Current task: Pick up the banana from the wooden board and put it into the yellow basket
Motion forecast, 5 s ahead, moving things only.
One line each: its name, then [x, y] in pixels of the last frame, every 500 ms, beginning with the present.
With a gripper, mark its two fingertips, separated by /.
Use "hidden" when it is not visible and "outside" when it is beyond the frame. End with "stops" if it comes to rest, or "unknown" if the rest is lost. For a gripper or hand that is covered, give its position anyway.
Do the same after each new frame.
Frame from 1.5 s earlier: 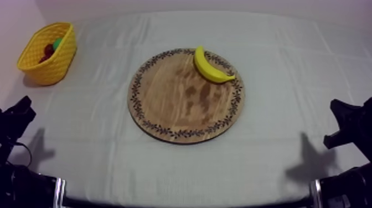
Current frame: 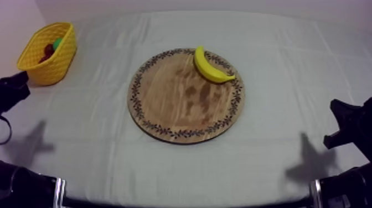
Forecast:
yellow banana: [211, 69] [211, 69] [211, 69] [211, 69] [211, 69] [211, 69] [211, 69] [211, 69] [207, 63] [196, 47] [186, 31]
robot's left gripper: [24, 81]/[25, 81] [48, 31]/[48, 31] [94, 5]/[94, 5] [141, 11]/[141, 11] [171, 28]/[173, 31] [189, 41]/[197, 63] [196, 51]/[202, 76] [203, 56]/[207, 79] [203, 66]/[205, 87] [204, 71]/[205, 83] [195, 45]/[200, 56]

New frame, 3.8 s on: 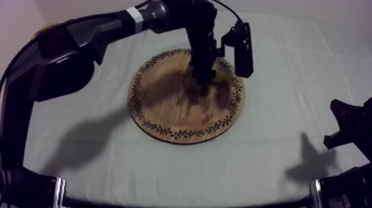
yellow banana: [211, 70] [200, 54] [190, 38] [168, 22] [103, 8] [54, 10] [45, 42] hidden hidden hidden hidden
robot's left gripper: [203, 61]/[206, 83] [204, 69]/[206, 84] [200, 62]/[203, 73] [174, 13]/[181, 24] outside outside [41, 25]/[51, 26] [31, 27]/[52, 28] [14, 16]/[25, 14] [8, 30]/[10, 29] [22, 82]/[23, 82]

